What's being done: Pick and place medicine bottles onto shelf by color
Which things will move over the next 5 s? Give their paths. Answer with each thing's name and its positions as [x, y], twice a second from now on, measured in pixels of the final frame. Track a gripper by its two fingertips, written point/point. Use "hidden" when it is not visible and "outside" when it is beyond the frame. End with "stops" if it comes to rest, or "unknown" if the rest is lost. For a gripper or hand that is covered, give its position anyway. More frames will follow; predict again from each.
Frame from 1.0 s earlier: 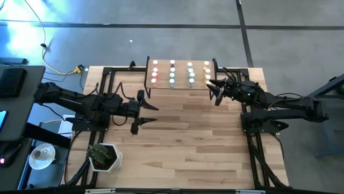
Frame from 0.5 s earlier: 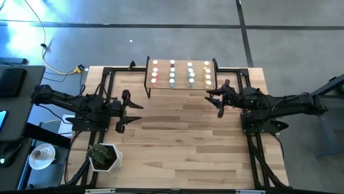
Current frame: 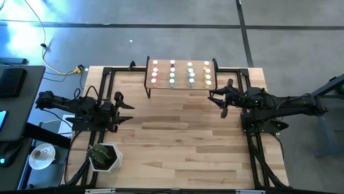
robot's left gripper: [136, 109]/[134, 118] [134, 109]/[133, 117] [134, 109]/[133, 116] [136, 111]/[136, 118] [136, 108]/[136, 116] [136, 111]/[135, 119] [135, 103]/[136, 111] [135, 103]/[136, 111] [133, 99]/[134, 106] stops
robot's right gripper: [207, 97]/[208, 92] [212, 99]/[213, 94] [212, 103]/[213, 98] [211, 105]/[212, 101] [211, 104]/[212, 100] [216, 101]/[217, 97] [216, 106]/[216, 101] stops

